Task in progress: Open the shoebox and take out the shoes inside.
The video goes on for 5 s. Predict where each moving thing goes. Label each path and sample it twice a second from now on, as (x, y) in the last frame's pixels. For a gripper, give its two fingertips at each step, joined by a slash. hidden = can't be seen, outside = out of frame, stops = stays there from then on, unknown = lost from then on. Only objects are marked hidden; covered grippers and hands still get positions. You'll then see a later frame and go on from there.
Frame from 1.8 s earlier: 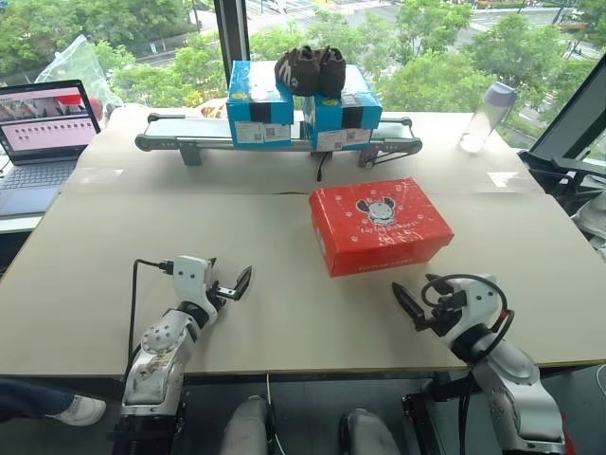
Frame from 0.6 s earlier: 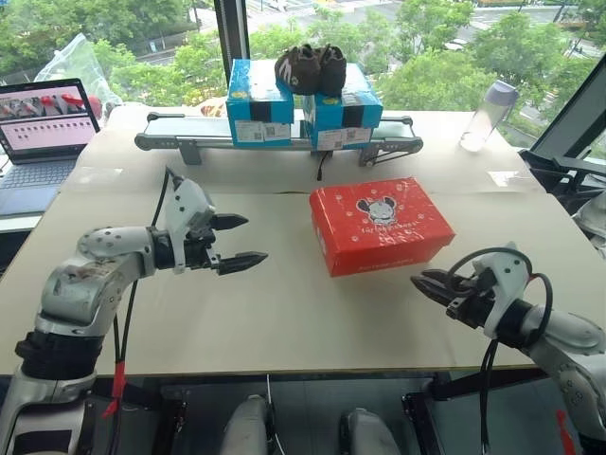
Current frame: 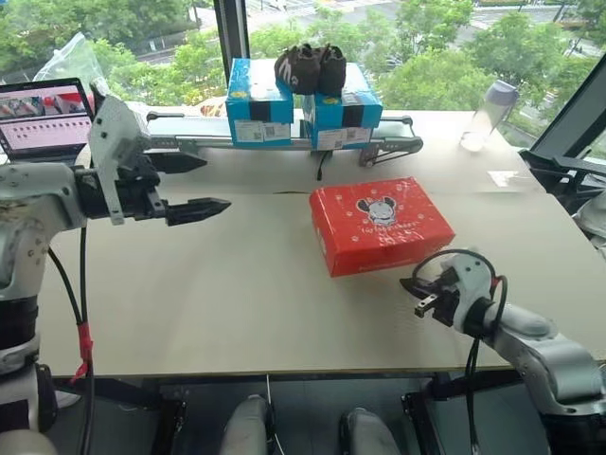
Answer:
red shoebox: (380, 226) (373, 218) (365, 193) (360, 185) (360, 185) (360, 185) (360, 185) (345, 186) (341, 188) stops
grey canvas shoe: hidden hidden (366, 209) (366, 209) (366, 209) (366, 209) (366, 209) (357, 209) (429, 151) (495, 131) (486, 195)
left gripper: (207, 162)/(231, 203) (225, 170)/(247, 209) (230, 177)/(254, 215) (240, 181)/(263, 220) (246, 184)/(269, 224) (249, 191)/(271, 230) (249, 192)/(273, 231) (251, 191)/(275, 231) (263, 197)/(285, 237) (275, 204)/(294, 245) (275, 204)/(294, 245)
right gripper: (400, 281)/(403, 280) (386, 235)/(390, 233) (356, 143)/(360, 141) (369, 133)/(374, 130) (371, 214)/(375, 205) (363, 217)/(367, 206) (364, 216)/(367, 208) (365, 211)/(368, 205) (443, 171)/(445, 163) (502, 161)/(504, 154) (495, 200)/(503, 193)

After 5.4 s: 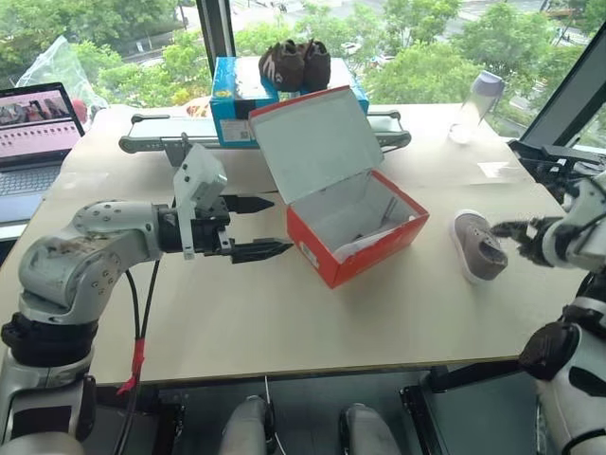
right gripper: (490, 230)/(502, 225) (448, 184)/(457, 163) (361, 234)/(372, 197) (363, 242)/(368, 205) (366, 244)/(370, 206) (371, 242)/(375, 204) (380, 242)/(384, 204) (385, 243)/(386, 205) (386, 244)/(381, 206) (384, 248)/(378, 214) (380, 257)/(370, 229)

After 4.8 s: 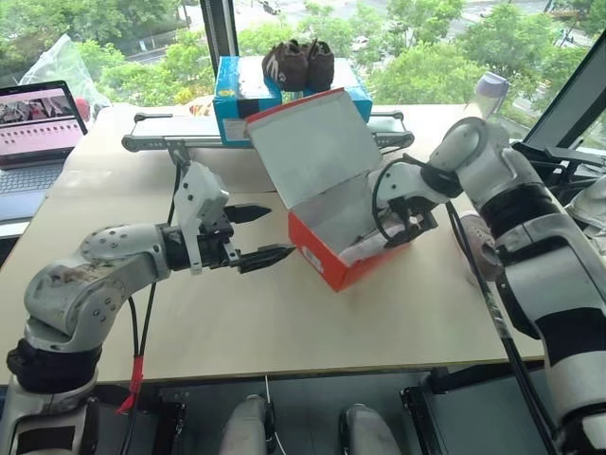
red shoebox: (338, 191) (341, 208) (347, 227) (347, 227) (347, 227) (347, 227) (344, 227) (329, 226) (323, 228) stops
grey canvas shoe: (479, 246) (479, 246) (479, 246) (479, 246) (480, 247) (491, 248) (517, 245) hidden (507, 248) stops
grey canvas shoe: (376, 244) (375, 246) (365, 200) (405, 150) (483, 191) (461, 234) (484, 240) (459, 246) (447, 250) stops
left gripper: (272, 209)/(295, 247) (271, 209)/(296, 247) (277, 209)/(301, 248) (292, 211)/(312, 250) (301, 213)/(319, 252) (298, 213)/(317, 253) (295, 212)/(315, 251) (291, 212)/(312, 251) (272, 217)/(295, 252) (191, 238)/(226, 253) (151, 274)/(194, 277)
right gripper: (384, 246)/(379, 215) (377, 258)/(367, 237) (370, 208)/(368, 197) (400, 152)/(407, 139) (473, 181)/(484, 161) (451, 226)/(456, 209) (468, 231)/(470, 219) (423, 227)/(442, 211) (399, 219)/(433, 204) (426, 247)/(463, 242) (440, 269)/(484, 270)

